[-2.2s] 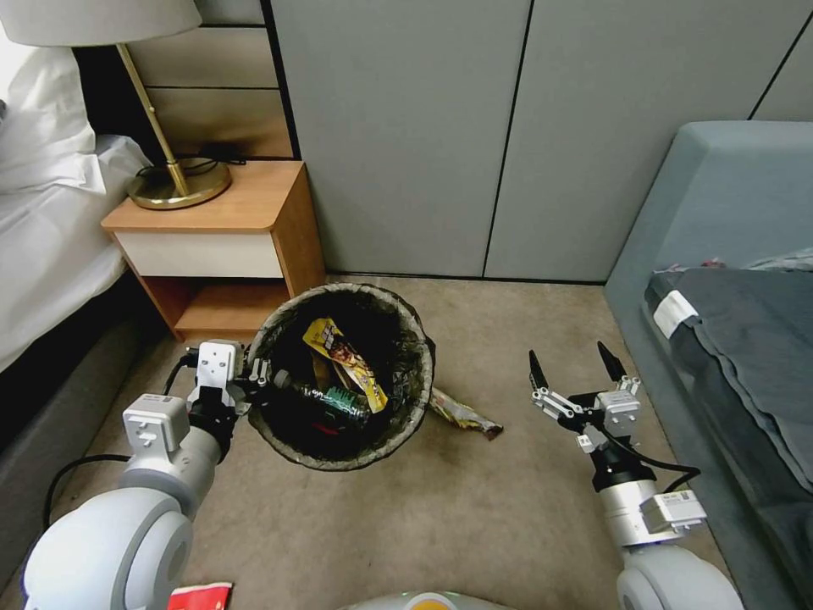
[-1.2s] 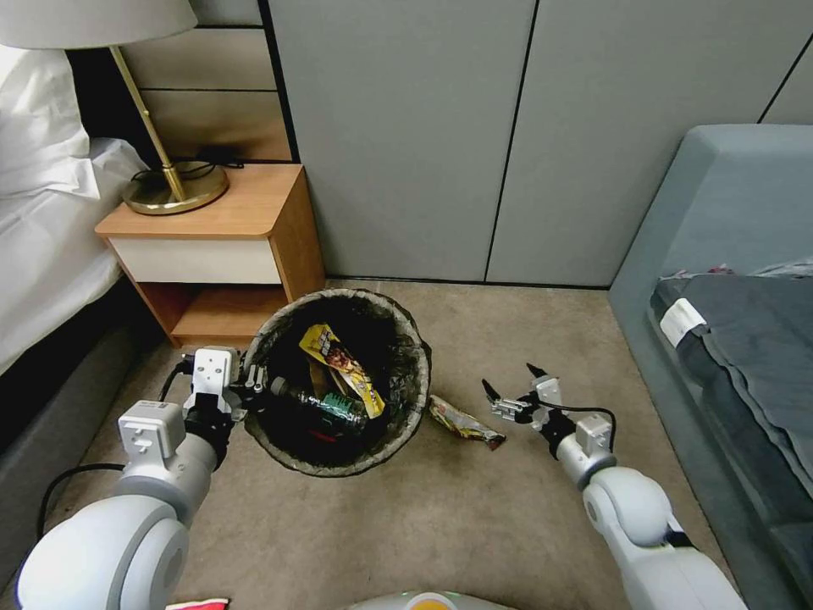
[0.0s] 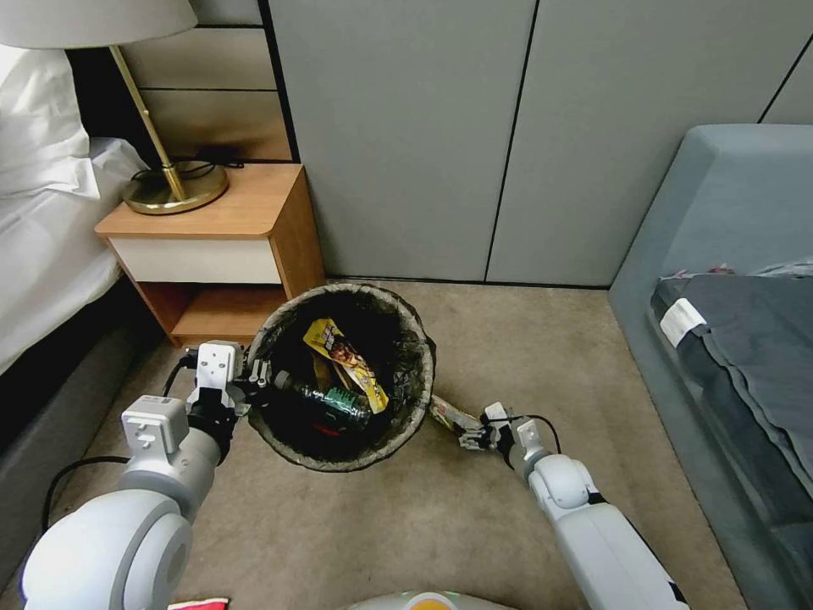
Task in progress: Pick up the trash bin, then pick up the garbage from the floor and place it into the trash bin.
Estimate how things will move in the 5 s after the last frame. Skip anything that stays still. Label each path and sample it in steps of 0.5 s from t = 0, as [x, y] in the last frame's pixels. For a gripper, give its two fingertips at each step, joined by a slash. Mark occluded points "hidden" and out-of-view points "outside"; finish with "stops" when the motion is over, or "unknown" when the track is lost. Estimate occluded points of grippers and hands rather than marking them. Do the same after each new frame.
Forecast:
yellow and silver snack wrapper: [464, 422] [462, 422] [460, 420] [464, 415] [483, 373] [512, 308] [468, 256] [383, 286] [326, 350] [343, 398] [345, 410]
robot's left gripper: [267, 336]/[268, 337] [270, 336]/[270, 336] [270, 335]/[271, 335] [272, 333]/[273, 333] [273, 334]/[274, 334] [274, 334]/[275, 334] [278, 336]/[279, 336] [280, 340]/[280, 340] [283, 340]/[284, 340] stops
robot's right gripper: [489, 406]/[454, 424] [493, 418]/[459, 434] [486, 423]/[462, 434] [477, 427]/[471, 429] [485, 387]/[485, 387] [528, 311]/[528, 311] [490, 259]/[490, 259] [368, 322]/[368, 323] [343, 352]/[339, 357] [363, 327]/[324, 364] [401, 312]/[340, 365]

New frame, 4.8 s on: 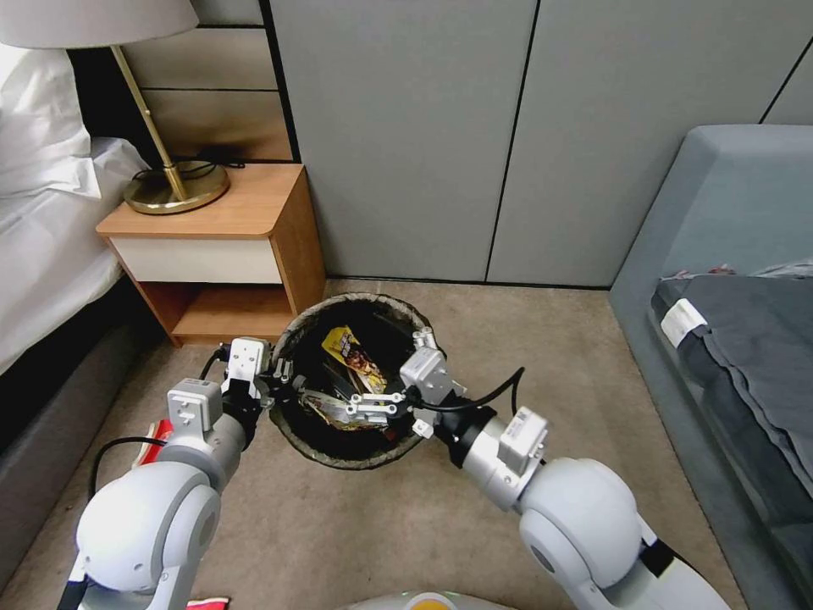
black-lined trash bin: [356, 381] [354, 380] [348, 377] [339, 380] [339, 386] stops
yellow and silver snack wrapper: [343, 410] [347, 410] [339, 408] [332, 410] [330, 417] stops
flattened red and white paper cup: [163, 446] [163, 446] [163, 446] hidden hidden hidden hidden hidden [422, 355] [492, 367] [520, 373]
crushed red and white paper bowl: [192, 608] [192, 608] [192, 608] [192, 608] [194, 608] [208, 597] [264, 561] [320, 525] [375, 492] [429, 480] [450, 479]
robot's left gripper: [290, 339]/[291, 340] [287, 339]/[288, 339] [279, 336]/[280, 336] [269, 339]/[270, 339] [268, 343]/[269, 343] stops
robot's right gripper: [382, 319]/[327, 369] [435, 292]/[369, 341] [577, 259]/[501, 275] [625, 310]/[551, 318] [616, 317]/[545, 324] [615, 322]/[544, 330] [609, 326]/[540, 333] [610, 325]/[541, 331] [612, 324]/[543, 330] [611, 324]/[542, 330] [596, 336]/[537, 337]

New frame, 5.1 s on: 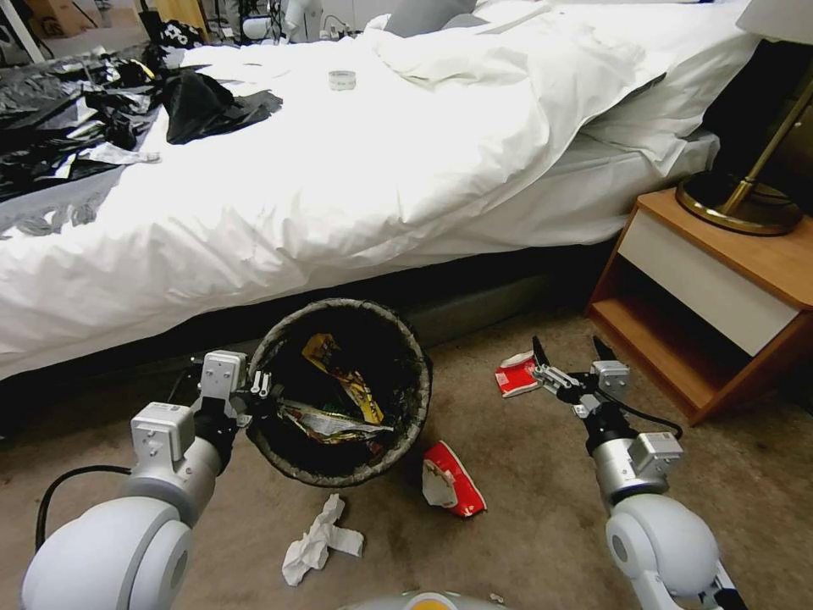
robot's right gripper: [594, 340]/[536, 341] [592, 350]/[537, 351] [593, 350]/[539, 349] [567, 344]/[522, 340] [545, 350]/[505, 339] [532, 354]/[495, 339] [529, 358]/[494, 341] [530, 361]/[494, 345] [530, 369]/[495, 353] [523, 372]/[489, 356] [520, 373]/[497, 361]

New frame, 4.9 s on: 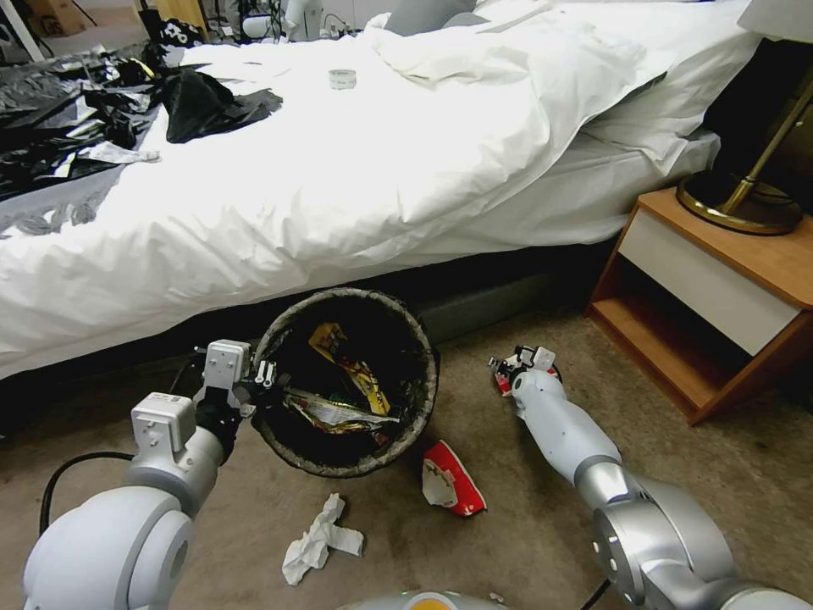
black-lined trash bin: [346, 383] [347, 383] [347, 383] [348, 383] [349, 379] [356, 378] [362, 379] [362, 379] [362, 379] [358, 377] [355, 375]
yellow and silver snack wrapper: [338, 413] [340, 413] [340, 413] [341, 413] [343, 410] [350, 409] [356, 410] [354, 410] [352, 409] [348, 407] [344, 405]
flattened red and white paper cup: [523, 374] [523, 374] [526, 362] [550, 317] [566, 267] [510, 250] [422, 299] [399, 344] [377, 370] [374, 369] [370, 367]
robot's left gripper: [273, 338]/[274, 338] [275, 338]/[276, 338] [275, 338]/[276, 339] [275, 340]/[276, 340] [276, 334]/[277, 334] [287, 332]/[288, 332] [291, 334]/[291, 334] [291, 333]/[292, 333] [292, 333]/[292, 333] [291, 332]/[291, 332] [284, 329]/[285, 329]
robot's right gripper: [521, 374]/[494, 360] [512, 369]/[503, 364] [511, 369]/[511, 369] [533, 336]/[532, 336] [553, 279]/[553, 279] [491, 282]/[491, 282] [414, 343]/[414, 343] [393, 374]/[377, 385] [402, 367]/[357, 402] [454, 318]/[393, 354] [566, 263]/[497, 278]

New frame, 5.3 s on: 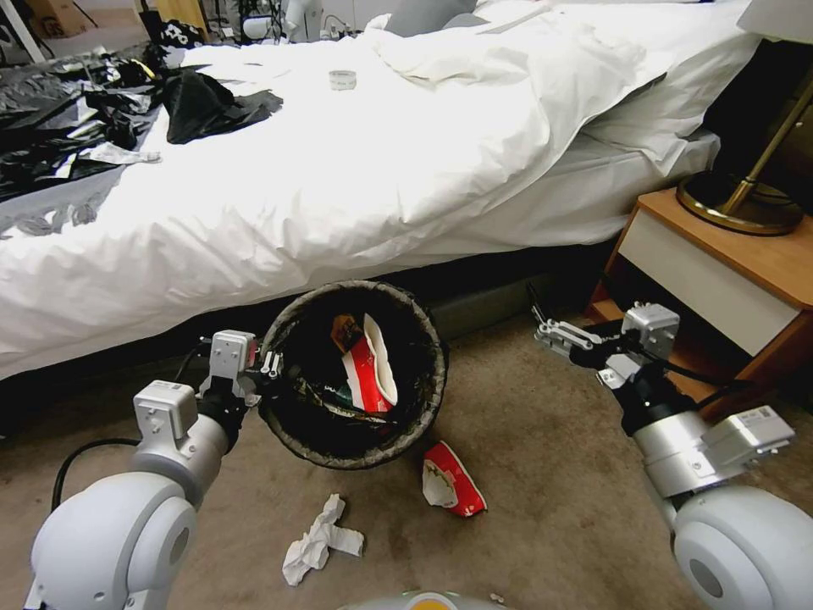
black-lined trash bin: [353, 374] [351, 374] [349, 374] [349, 376] [349, 374] [349, 374] [342, 374] [333, 375] stops
yellow and silver snack wrapper: [342, 404] [339, 404] [337, 404] [338, 406] [338, 405] [338, 404] [331, 405] [323, 405] stops
flattened red and white paper cup: [368, 366] [367, 365] [365, 365] [366, 367] [366, 365] [365, 365] [358, 365] [351, 366] stops
crushed red and white paper bowl: [452, 479] [452, 473] [451, 468] [449, 427] [447, 408] stops
robot's left gripper: [281, 329]/[282, 329] [275, 330]/[276, 331] [275, 331]/[276, 331] [276, 332]/[277, 333] [276, 331]/[277, 331] [275, 330]/[276, 330] [266, 332]/[267, 332] [258, 334]/[259, 334] stops
robot's right gripper: [604, 276]/[533, 288] [612, 295]/[543, 302] [609, 300]/[540, 307] [606, 304]/[539, 310] [605, 303]/[539, 308] [603, 306]/[537, 311] [558, 319]/[502, 328] [503, 362]/[460, 377] [473, 378]/[436, 392] [459, 390]/[423, 403] [465, 400]/[430, 412]

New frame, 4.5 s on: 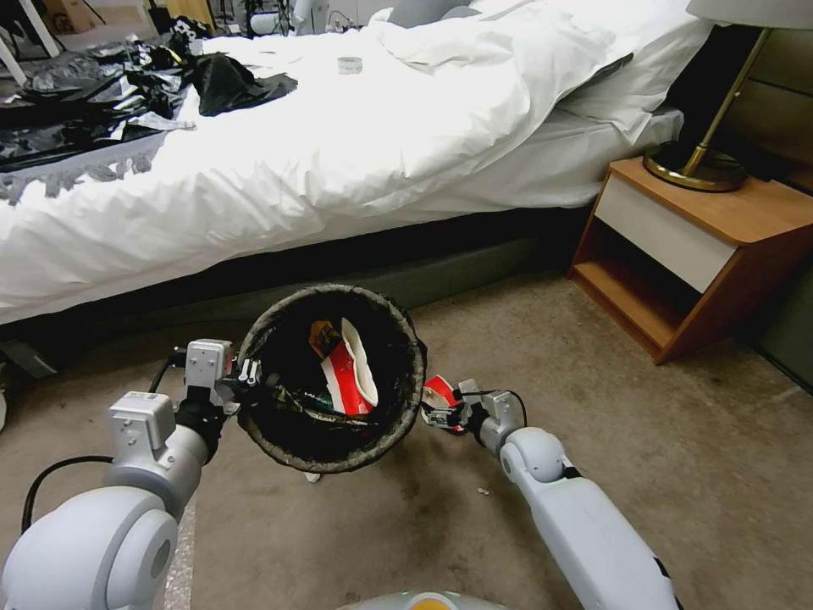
yellow and silver snack wrapper: [321, 409] [323, 405] [324, 404] [325, 403] [325, 403] [327, 401] [330, 401] [337, 405] [338, 405] hidden hidden
flattened red and white paper cup: [349, 369] [351, 366] [352, 364] [352, 363] [352, 362] [354, 362] [357, 361] [366, 364] stops
crushed red and white paper bowl: [447, 405] [447, 405] [448, 405] [448, 403] [455, 396] [472, 354] [469, 279] [395, 255] [355, 307] [343, 365] [327, 400]
robot's left gripper: [258, 337]/[259, 337] [258, 334]/[259, 334] [259, 333]/[260, 333] [260, 333]/[261, 333] [260, 331]/[261, 331] [262, 331]/[262, 331] [268, 329]/[269, 330] stops
robot's right gripper: [459, 390]/[423, 403] [465, 400]/[430, 412] [455, 398]/[426, 408] [448, 403]/[439, 406] [446, 404]/[446, 404] [469, 350]/[469, 350] [470, 266]/[470, 266] [386, 255]/[386, 255] [347, 323]/[347, 324] [357, 335]/[334, 353] [390, 308]/[338, 346]

